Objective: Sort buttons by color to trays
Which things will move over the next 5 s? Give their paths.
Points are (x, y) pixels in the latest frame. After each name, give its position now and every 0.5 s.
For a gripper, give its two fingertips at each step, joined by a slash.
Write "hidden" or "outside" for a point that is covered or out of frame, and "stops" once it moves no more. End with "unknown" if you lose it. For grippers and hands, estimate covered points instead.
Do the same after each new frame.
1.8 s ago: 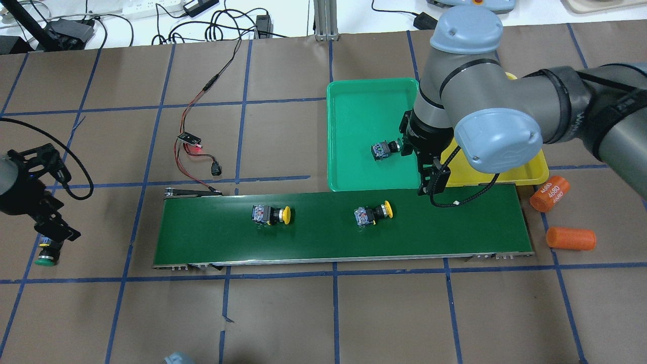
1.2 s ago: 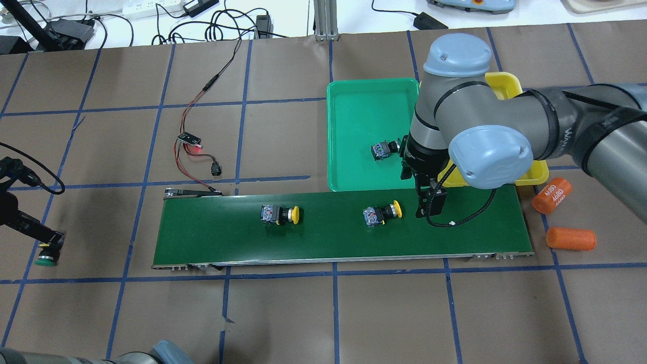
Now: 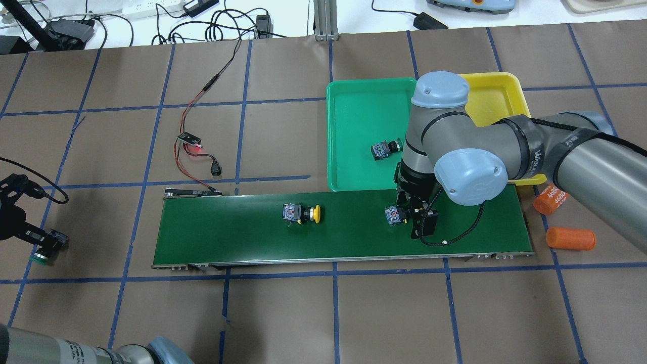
yellow push button: (403, 213) (410, 214) (426, 189) (443, 161) (460, 132) stops
yellow push button: (301, 213) (310, 213) (318, 213) (327, 212) (336, 211) (344, 211) (353, 211) (362, 211) (371, 210) (380, 210) (388, 210)
green push button: (47, 249) (63, 242) (111, 237) (163, 232) (215, 227) (228, 226) (237, 226) (246, 226) (255, 225) (264, 225) (272, 225)
robot's left gripper: (49, 241)/(62, 247) (67, 237)/(74, 243) (126, 215)/(130, 225) (203, 211)/(203, 224) (222, 211)/(222, 232) (210, 172)/(222, 206) (186, 140)/(220, 162) (168, 131)/(217, 134) (167, 129)/(217, 122) (166, 121)/(217, 113) (168, 122)/(218, 115)
robot's right gripper: (402, 203)/(416, 235) (406, 211)/(412, 226) (419, 178)/(428, 192) (465, 130)/(477, 142) (472, 111)/(494, 130) (482, 107)/(515, 135) (493, 146)/(529, 183) (466, 162)/(490, 203) (445, 179)/(466, 219) (431, 188)/(451, 227) (423, 193)/(443, 231)

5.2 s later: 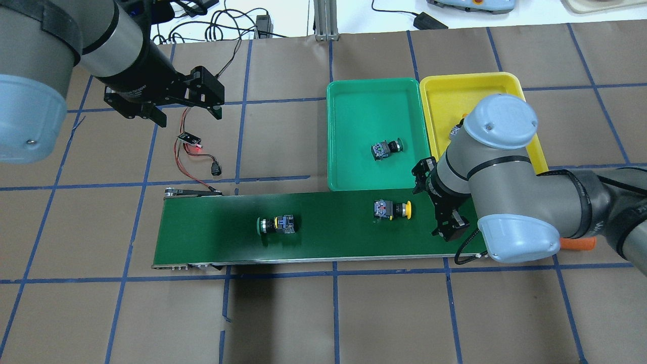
yellow push button: (392, 209) (401, 209) (407, 207) (410, 199) (412, 191) (450, 148) (485, 144) (490, 143) stops
green push button: (276, 224) (285, 224) (293, 224) (302, 224) (310, 224) (318, 223) (326, 222) (334, 222) (343, 221) (351, 221) (359, 221)
robot's right gripper: (418, 193)/(436, 230) (415, 184)/(430, 221) (413, 183)/(428, 220) (412, 185)/(425, 219) (416, 183)/(421, 196) (446, 143)/(452, 157) (504, 126)/(513, 137) (504, 119)/(524, 143) (499, 121)/(530, 157) (486, 157)/(520, 196) (470, 175)/(500, 214)

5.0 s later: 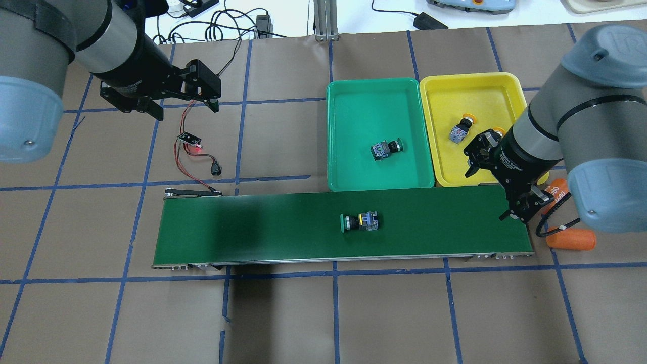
green push button: (359, 221) (367, 221) (376, 221) (384, 220) (391, 220) (397, 220) (406, 218) (411, 213) (410, 171) (412, 140) (414, 155)
robot's right gripper: (471, 176)/(502, 215) (452, 169)/(476, 209) (428, 172)/(449, 210) (421, 189)/(442, 226) (416, 190)/(436, 226) (412, 200)/(432, 235) (411, 204)/(431, 238) (415, 198)/(422, 213) (420, 159)/(427, 172) (409, 122)/(415, 134) (401, 117)/(415, 144)

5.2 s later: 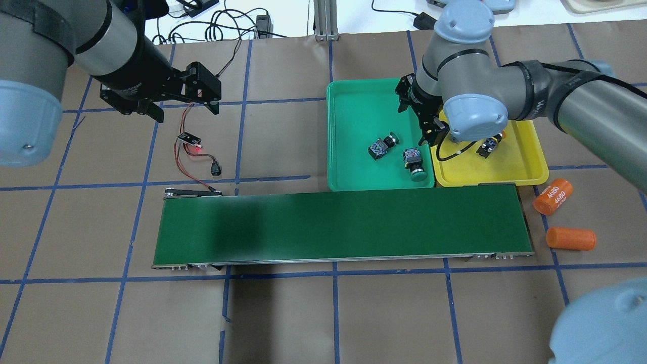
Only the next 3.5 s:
robot's right gripper: (405, 110)/(424, 141) (428, 112)/(464, 137) (466, 135)/(522, 147) (480, 143)/(538, 151) (460, 152)/(517, 159) (459, 153)/(517, 154) (464, 151)/(523, 152) (465, 150)/(524, 152)

